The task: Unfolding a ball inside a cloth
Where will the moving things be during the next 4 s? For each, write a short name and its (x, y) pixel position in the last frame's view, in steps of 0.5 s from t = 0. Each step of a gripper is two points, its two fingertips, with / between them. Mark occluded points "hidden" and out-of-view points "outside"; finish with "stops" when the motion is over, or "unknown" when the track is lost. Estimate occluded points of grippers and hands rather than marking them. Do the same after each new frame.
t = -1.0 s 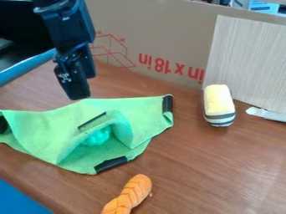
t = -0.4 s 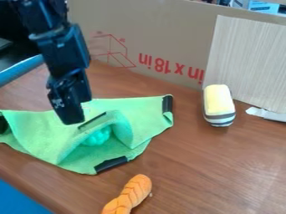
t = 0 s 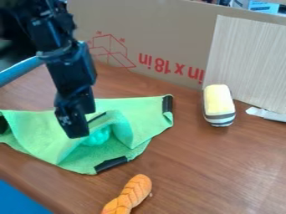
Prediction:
green cloth with black taped corners: (87, 131) (87, 131) (87, 131) (87, 130) (87, 128) (86, 121) (85, 112) (82, 110) (80, 111)
black robot gripper: (79, 136)/(90, 112) (85, 132)/(93, 114) (91, 129)/(97, 117) (89, 118)/(94, 110) (81, 104)/(86, 98) (71, 79)/(75, 75) (65, 54)/(66, 51) (60, 49)/(63, 46) (61, 52)/(63, 50)

